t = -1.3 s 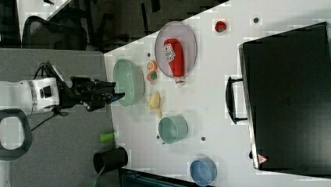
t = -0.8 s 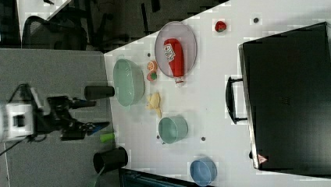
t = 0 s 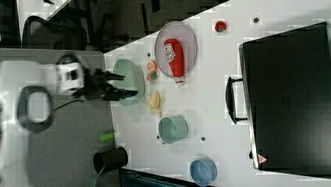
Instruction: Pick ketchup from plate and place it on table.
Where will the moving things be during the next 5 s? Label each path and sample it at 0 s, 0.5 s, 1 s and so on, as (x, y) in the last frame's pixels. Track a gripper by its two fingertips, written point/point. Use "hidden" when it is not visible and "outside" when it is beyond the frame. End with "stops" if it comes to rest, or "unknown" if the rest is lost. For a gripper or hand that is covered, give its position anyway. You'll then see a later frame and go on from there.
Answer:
red ketchup bottle: (175, 59) (175, 59) (175, 59) (175, 59) (175, 58) (174, 58) (166, 65) (159, 78) (153, 91) (170, 101) (193, 111)
black robot gripper: (125, 77)/(138, 93) (153, 74)/(162, 80) (169, 67)/(176, 69) (174, 59)/(182, 60) (176, 57)/(182, 58) (176, 57)/(182, 57) (169, 63)/(175, 65) (162, 78)/(169, 80) (156, 93)/(163, 95) (173, 103)/(180, 105) (194, 111)/(202, 114)

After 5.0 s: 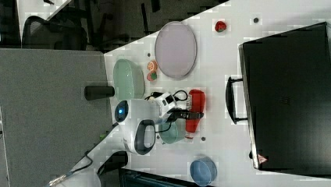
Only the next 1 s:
black robot gripper: (196, 112)/(203, 115) (168, 104)/(180, 111) (151, 99)/(165, 108)

